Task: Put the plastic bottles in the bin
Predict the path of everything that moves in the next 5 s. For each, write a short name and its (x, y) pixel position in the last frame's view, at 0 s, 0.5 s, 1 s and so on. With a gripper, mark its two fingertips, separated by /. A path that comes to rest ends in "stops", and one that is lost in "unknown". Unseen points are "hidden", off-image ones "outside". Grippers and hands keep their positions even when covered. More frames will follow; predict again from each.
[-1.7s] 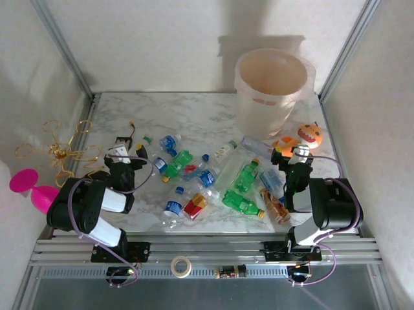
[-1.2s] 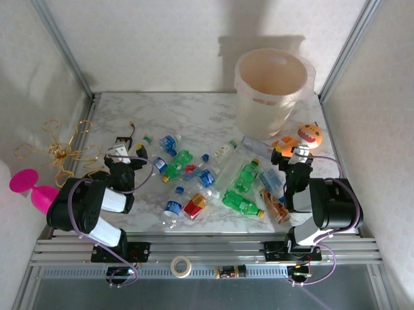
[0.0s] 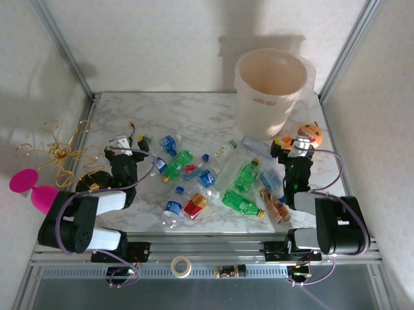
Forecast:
clear bottle with pale blue label: (272, 185) (272, 185) (272, 185) (272, 185) (272, 185) (273, 177) (270, 136) (268, 89) (274, 58) (265, 77) hidden
robot's left gripper: (115, 143)/(138, 136) (133, 138)/(151, 128) (165, 145)/(182, 138) (172, 143)/(189, 137) (170, 142)/(187, 136) (169, 142)/(186, 136) (165, 143)/(182, 136) (150, 148)/(166, 138) (135, 155)/(150, 144) (130, 157)/(147, 146) (131, 155)/(149, 145)
robot's right gripper: (279, 139)/(302, 143) (275, 126)/(297, 135) (263, 159)/(283, 164) (261, 174)/(280, 178) (263, 174)/(279, 177) (269, 167)/(280, 169) (264, 136)/(275, 139) (263, 74)/(274, 75) (274, 41)/(286, 43) (260, 64)/(273, 67) (259, 53)/(282, 58)

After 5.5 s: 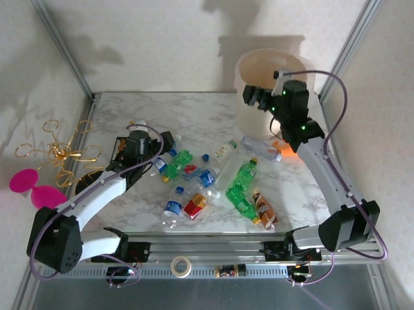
blue-label bottle with white cap: (165, 145) (165, 145) (165, 145) (165, 144) (165, 143) (165, 143) (165, 140) (166, 134) (187, 121) (206, 139) (208, 140)
robot's left gripper: (146, 140)/(167, 134) (149, 126)/(172, 125) (150, 136)/(172, 141) (153, 139)/(173, 144) (159, 140)/(177, 142) (159, 142)/(178, 144) (160, 142)/(175, 145) (161, 134)/(173, 136) (190, 122)/(201, 126) (206, 139)/(215, 145) (208, 140)/(217, 147)
robot's right gripper: (248, 87)/(271, 90) (245, 118)/(266, 122) (247, 124)/(269, 127) (251, 124)/(272, 128) (252, 123)/(273, 127) (252, 124)/(274, 128) (252, 124)/(274, 128) (251, 124)/(272, 128) (237, 123)/(254, 125) (217, 126)/(228, 126) (206, 130)/(217, 129)

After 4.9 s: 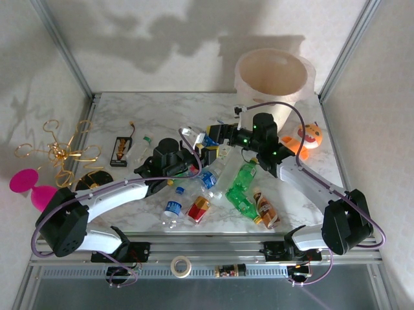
blue-label bottle with white cap: (208, 140) (209, 139) (210, 137) (228, 115) (257, 81) (277, 57) (267, 78) (260, 90) hidden hidden hidden
robot's left gripper: (208, 141)/(217, 147) (207, 139)/(217, 146) (204, 136)/(219, 146) (180, 129)/(200, 137) (155, 135)/(175, 132) (155, 141)/(174, 138) (154, 146)/(175, 143) (151, 147)/(171, 144) (145, 142)/(165, 136) (146, 134)/(168, 129) (129, 140)/(150, 134)
robot's right gripper: (207, 129)/(218, 128) (205, 133)/(216, 132) (206, 133)/(214, 132) (214, 117)/(224, 116) (257, 62)/(269, 63) (276, 49)/(289, 52) (264, 64)/(276, 67) (260, 58)/(282, 64) (250, 72)/(273, 74) (233, 121)/(254, 121) (233, 129)/(254, 130)

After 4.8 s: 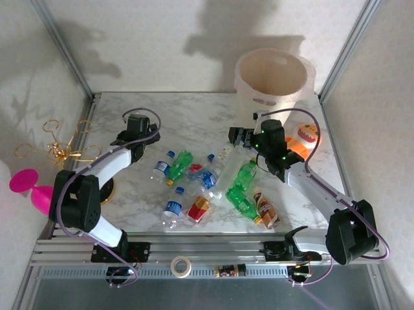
clear bottle with green neck band: (139, 149) hidden hidden hidden hidden (178, 134) (193, 139) (197, 135) (211, 119) (225, 103) (242, 89)
robot's left gripper: (130, 136)/(152, 130) (127, 145)/(147, 139) (134, 157)/(154, 150) (138, 157)/(152, 152) (145, 149)/(157, 146) (173, 142)/(184, 143) (189, 148)/(200, 152) (188, 148)/(200, 151) (186, 148)/(201, 152) (169, 149)/(190, 151) (151, 148)/(170, 143)
robot's right gripper: (233, 129)/(254, 130) (234, 127)/(256, 128) (234, 126)/(255, 127) (232, 127)/(253, 128) (229, 125)/(249, 127) (212, 128)/(229, 126) (195, 137)/(206, 134) (190, 139)/(198, 137) (191, 139)/(196, 138) (203, 122)/(210, 121) (254, 67)/(264, 68)

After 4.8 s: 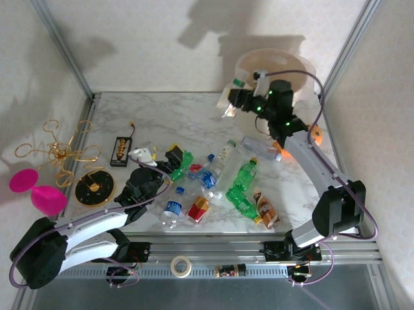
clear bottle with green neck band: (233, 94) (256, 81) (272, 75) (263, 92) hidden hidden hidden hidden hidden hidden hidden
robot's right gripper: (229, 92)/(238, 92) (279, 48)/(291, 51) (268, 68)/(279, 70) (265, 63)/(285, 67) (262, 74)/(285, 76) (249, 129)/(269, 130) (247, 149)/(268, 148) (249, 150)/(270, 145) (250, 155)/(270, 149) (250, 153)/(266, 149) (252, 151)/(262, 148)

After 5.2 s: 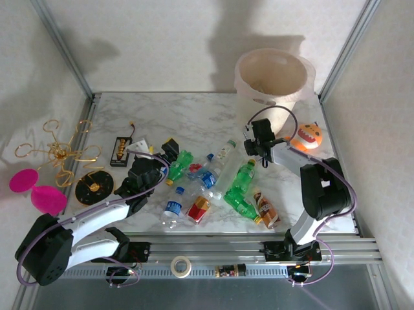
bluish clear bottle with white cap: (256, 141) (235, 138) (234, 90) (256, 77) (278, 65) hidden hidden hidden hidden hidden hidden
robot's left gripper: (151, 144)/(170, 138) (142, 148)/(159, 139) (139, 149)/(155, 139) (137, 152)/(153, 141) (136, 154)/(153, 143) (135, 154)/(152, 143) (137, 151)/(155, 141) (149, 151)/(168, 143) (147, 161)/(167, 154) (147, 170)/(167, 165) (151, 175)/(167, 171)
robot's right gripper: (250, 146)/(259, 143) (229, 140)/(238, 137) (227, 91)/(236, 87) (278, 47)/(289, 47) (272, 63)/(281, 64) (263, 63)/(284, 67) (252, 66)/(275, 66) (231, 112)/(252, 113) (227, 135)/(247, 136) (229, 134)/(249, 134) (227, 137)/(247, 137)

